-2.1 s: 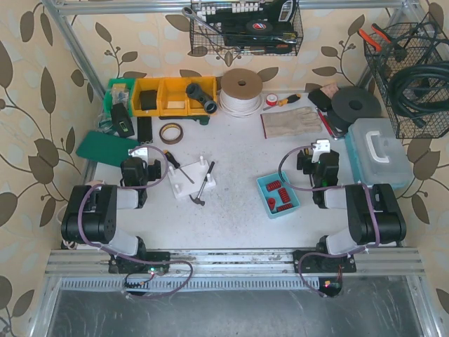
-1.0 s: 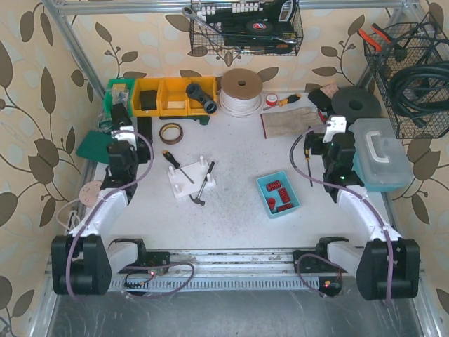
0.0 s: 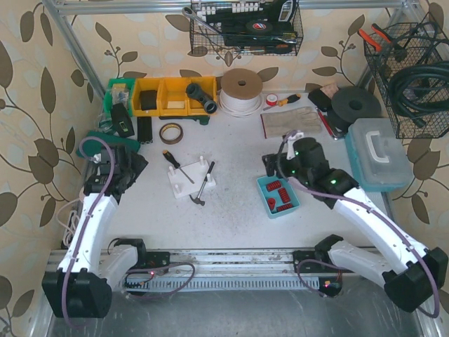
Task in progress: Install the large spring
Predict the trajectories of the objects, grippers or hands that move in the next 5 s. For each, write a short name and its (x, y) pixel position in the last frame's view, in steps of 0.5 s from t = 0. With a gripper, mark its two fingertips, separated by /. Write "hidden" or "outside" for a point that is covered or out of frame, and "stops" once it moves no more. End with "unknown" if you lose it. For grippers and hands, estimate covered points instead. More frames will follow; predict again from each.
black and yellow screwdriver: (177, 165) (177, 165) (177, 165) (177, 165) (177, 165) (178, 165) (179, 165) (180, 160) (178, 143) (183, 137) (189, 132)
robot's left gripper: (132, 170)/(141, 157) (146, 167)/(151, 157) (156, 166)/(162, 154) (166, 161)/(173, 151) (167, 165)/(174, 156) (168, 164)/(174, 156) (168, 164)/(173, 158) (169, 156)/(173, 150) (162, 139)/(164, 132) (172, 137)/(174, 130) (174, 133)/(177, 121)
robot's right gripper: (264, 157)/(290, 153) (245, 173)/(270, 161) (247, 168)/(273, 158) (248, 168)/(274, 157) (248, 168)/(274, 157) (249, 167)/(275, 157) stops

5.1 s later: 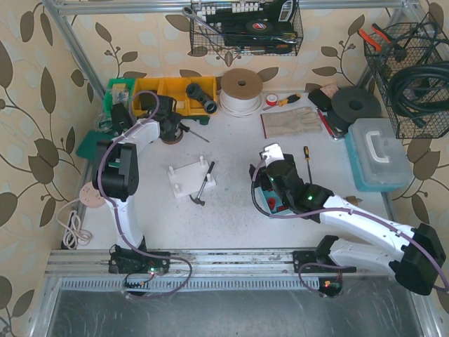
small claw hammer: (203, 185) (203, 185) (203, 185) (203, 185) (203, 185) (203, 185) (202, 184) (200, 182) (197, 176) (189, 159) (183, 135)
robot's left gripper: (173, 134)/(177, 119) (169, 126)/(183, 118) (188, 164)/(194, 164) (210, 160)/(218, 163) (211, 159)/(220, 163) (210, 163)/(218, 167) (210, 164)/(214, 165) (209, 163)/(212, 165) (207, 156)/(210, 158) (197, 137)/(200, 139) (191, 108)/(194, 110)

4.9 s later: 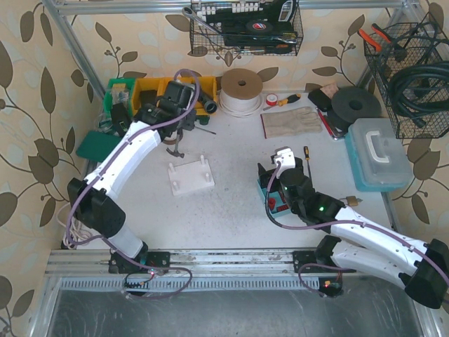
small claw hammer: (179, 136) (193, 133) (202, 134) stops
robot's left gripper: (182, 114)/(186, 115) (207, 121)/(209, 123) (219, 125)/(221, 127) (218, 118)/(228, 131) (198, 122)/(216, 127) (191, 150)/(206, 155) (222, 162)/(233, 170) (191, 160)/(206, 168) (181, 158)/(198, 165) (195, 163)/(207, 171) (257, 185)/(264, 196)
robot's right gripper: (259, 165)/(285, 157) (261, 165)/(286, 157) (262, 165)/(288, 157) (263, 164)/(289, 157) (264, 167)/(289, 161) (280, 177)/(301, 176) (283, 184)/(298, 184) (273, 183)/(287, 190) (274, 189)/(286, 199) (276, 183)/(288, 193) (291, 166)/(305, 169)

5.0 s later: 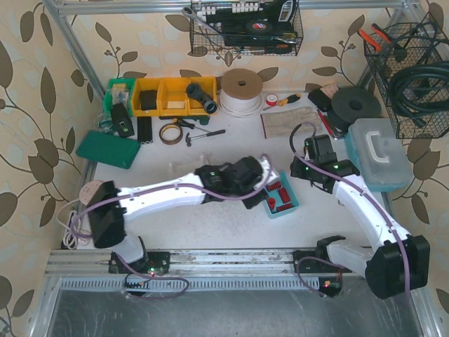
red coil spring: (272, 204) hidden hidden hidden hidden hidden hidden hidden hidden (172, 159) (170, 160)
robot's left gripper: (260, 187)/(267, 197) (272, 199)/(278, 211) (270, 197)/(276, 209) (269, 197)/(275, 208) (269, 196)/(275, 207) (270, 196)/(274, 203) (271, 193)/(275, 199) (268, 172)/(273, 179) (195, 148)/(202, 152) (163, 153)/(171, 155) (165, 152)/(172, 154)
robot's right gripper: (291, 166)/(305, 169) (287, 173)/(297, 173) (300, 173)/(310, 176) (307, 171)/(316, 176) (309, 170)/(319, 174) (310, 169)/(320, 174) (314, 168)/(325, 173) (314, 168)/(329, 175) (282, 159)/(305, 162) (257, 167)/(280, 158) (261, 166)/(285, 158)

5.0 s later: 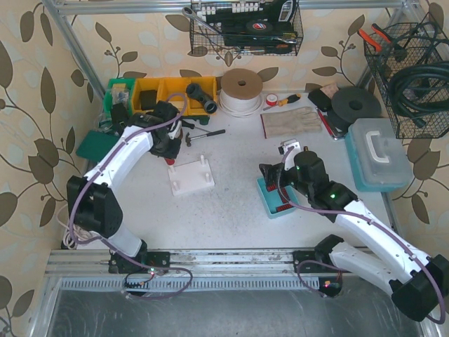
red coil spring: (170, 160) (170, 163) (171, 166) (171, 167) (171, 168) (172, 169) hidden hidden hidden hidden hidden
robot's left gripper: (165, 152)/(173, 154) (166, 155)/(173, 156) (167, 160)/(174, 161) (166, 161)/(178, 164) (168, 145)/(188, 147) (175, 152)/(193, 152) (172, 155)/(191, 155) (169, 156)/(189, 158) stops
robot's right gripper: (261, 166)/(285, 158) (261, 165)/(285, 157) (261, 165)/(285, 157) (261, 166)/(285, 158) (264, 173)/(281, 169) (263, 173)/(276, 165) (274, 191)/(275, 179) (272, 193)/(271, 182) (272, 193)/(270, 182) (271, 191)/(270, 185) (273, 188)/(272, 181)

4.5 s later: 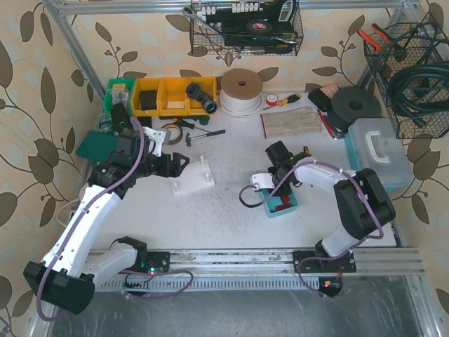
red coil spring: hidden hidden hidden (234, 173) (227, 178) (222, 182) (222, 181) hidden (209, 163) hidden hidden
robot's left gripper: (168, 157)/(188, 160) (167, 157)/(188, 160) (172, 159)/(189, 160) (195, 164)/(206, 167) (212, 173)/(223, 179) (217, 175)/(227, 180) (221, 176)/(230, 180) (222, 178)/(228, 180) (204, 158)/(211, 161) (194, 150)/(200, 153) (197, 150)/(204, 152)
robot's right gripper: (272, 192)/(270, 184) (273, 188)/(272, 181) (262, 172)/(263, 164) (235, 173)/(238, 166) (223, 183)/(226, 176) (222, 183)/(225, 175) (221, 184)/(224, 176) (221, 184)/(225, 175) (227, 183)/(243, 158) (252, 155)/(281, 144) (260, 155)/(289, 146)

